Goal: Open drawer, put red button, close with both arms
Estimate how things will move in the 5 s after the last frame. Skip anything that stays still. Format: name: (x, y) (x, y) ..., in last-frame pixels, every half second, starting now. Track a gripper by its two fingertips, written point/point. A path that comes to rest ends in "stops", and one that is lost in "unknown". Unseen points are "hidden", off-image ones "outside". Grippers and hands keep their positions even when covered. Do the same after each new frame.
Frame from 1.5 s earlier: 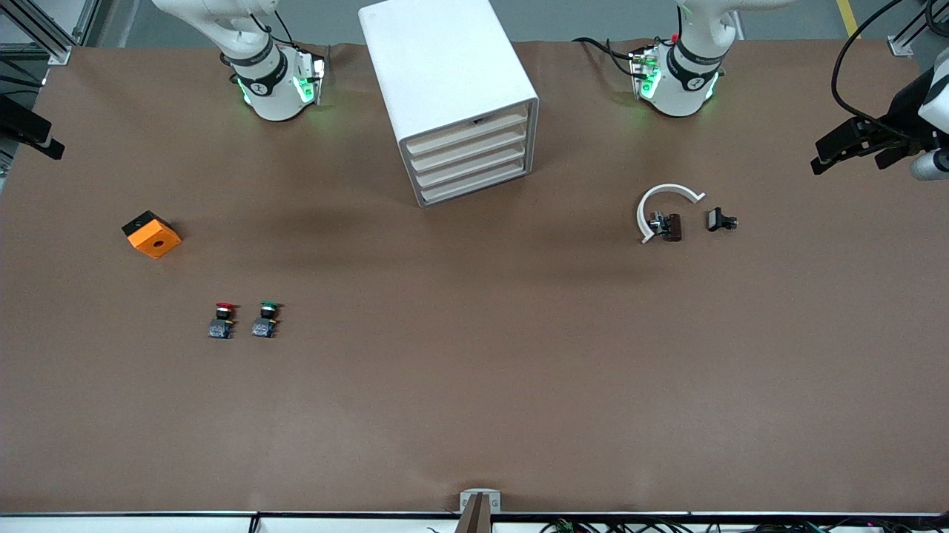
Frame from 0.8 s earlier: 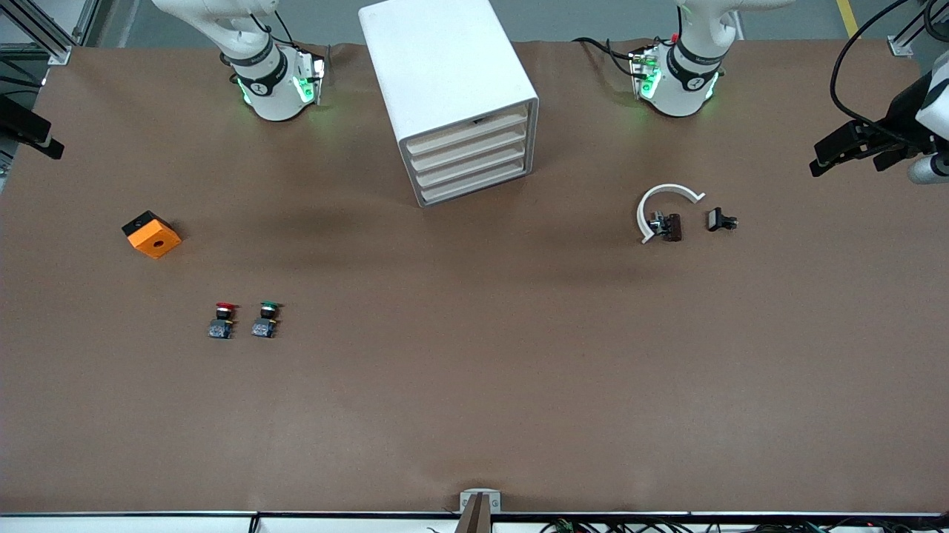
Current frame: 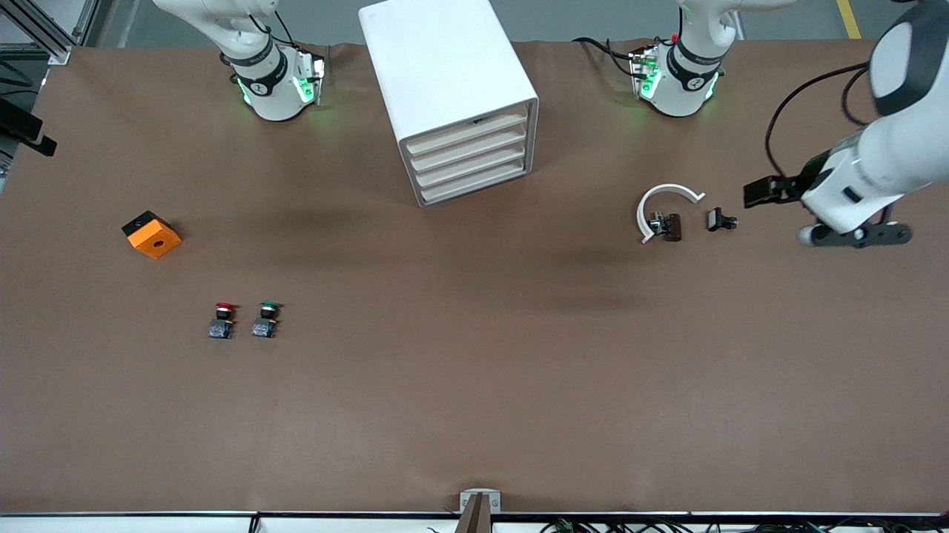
robot's left gripper: (746, 204)/(800, 202) (679, 240)/(728, 234) (615, 255)/(655, 233) (561, 257)/(584, 218) (527, 229)/(543, 190) (525, 195)/(537, 163) (513, 165)/(519, 146) (510, 160)/(515, 148) (505, 153)/(508, 142) (505, 152)/(506, 141) (501, 146)/(502, 136)
robot's right gripper: outside/(53, 148) outside/(52, 147) (1, 153)/(63, 158) (45, 217)/(100, 220) (30, 251)/(86, 255) (88, 291)/(135, 297) (126, 325)/(170, 330) (158, 337)/(197, 342) (190, 335)/(227, 340) (196, 329)/(232, 334) (199, 326)/(234, 331)

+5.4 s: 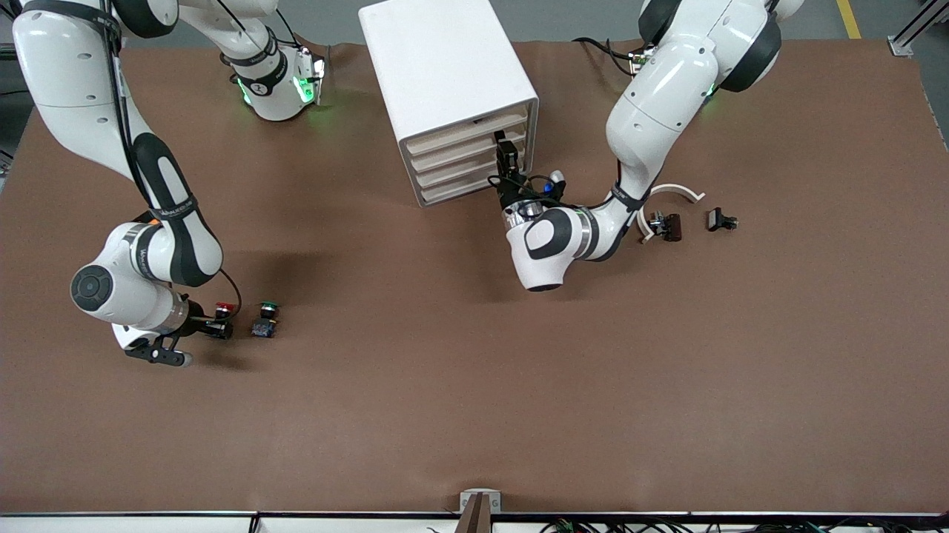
red push button: (221, 320) (221, 314) (222, 298) (283, 288) (366, 250) (444, 197) (491, 164) (501, 170) (509, 174) stops
white drawer: (452, 93) (455, 101) (462, 123) (470, 142) (473, 150) stops
robot's left gripper: (497, 136)/(498, 130) (500, 140)/(501, 136) (509, 159)/(509, 155) (520, 177)/(520, 173) (525, 185)/(526, 181) (528, 194)/(532, 180) (535, 213)/(546, 184) (537, 238)/(558, 199) (543, 269)/(570, 231) (543, 287)/(574, 254) (532, 300)/(566, 270)
robot's right gripper: (209, 326)/(227, 330) (211, 320)/(227, 324) (207, 303)/(223, 311) (273, 290)/(288, 301) (357, 249)/(370, 263) (432, 199)/(445, 212) (475, 165)/(488, 178) (489, 171)/(501, 184) (494, 178)/(506, 191) stops

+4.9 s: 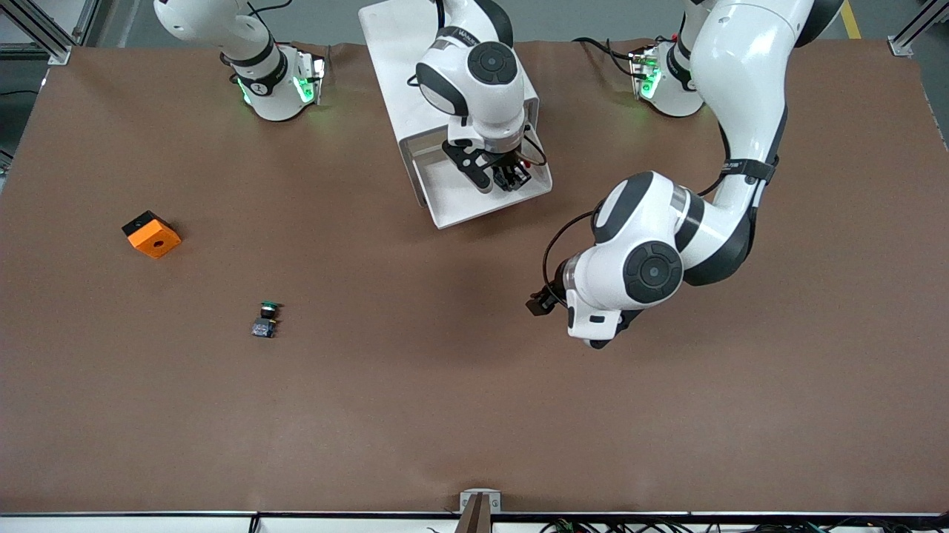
white drawer: (474, 152) (474, 152) (474, 152) (474, 152) (474, 152) (474, 152) (470, 142) (466, 131) (462, 120) (458, 109) (454, 98)
robot's left gripper: (535, 298)/(569, 268) (528, 307)/(564, 280) (527, 307)/(562, 280) (514, 299)/(549, 275) (491, 275)/(528, 255) (475, 237)/(513, 221) (479, 227)/(517, 212) (475, 220)/(514, 207) (462, 194)/(500, 183) (455, 180)/(492, 169) (451, 175)/(487, 160)
robot's right gripper: (498, 173)/(510, 185) (499, 175)/(511, 188) (496, 168)/(523, 196) (458, 180)/(495, 204) (331, 204)/(379, 221) (165, 227)/(219, 232) (88, 211)/(145, 215) (76, 210)/(133, 215) (31, 188)/(95, 194) (19, 175)/(84, 181) (32, 163)/(94, 169)

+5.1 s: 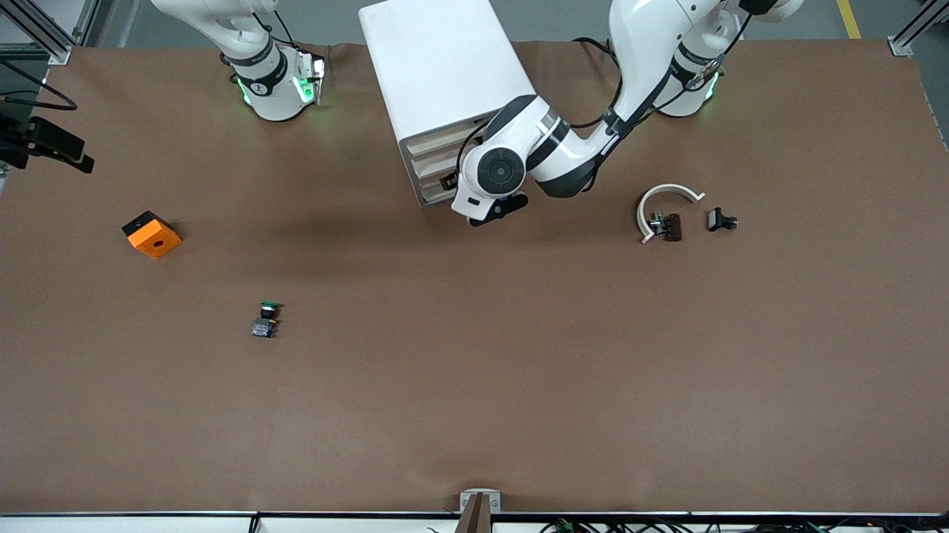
robot's left gripper: (453, 177)/(489, 161) (451, 172)/(485, 155) (461, 193)/(495, 174) (519, 278)/(551, 251) (621, 276)/(661, 254) (748, 209)/(795, 205) (796, 161)/(848, 160) (799, 151)/(858, 151) (822, 153)/(886, 153) (825, 161)/(889, 160) (826, 161)/(890, 161)
robot's right gripper: (29, 161)/(91, 165) (14, 159)/(76, 162) (4, 157)/(66, 160) (5, 159)/(68, 160) (1, 155)/(65, 157) stops

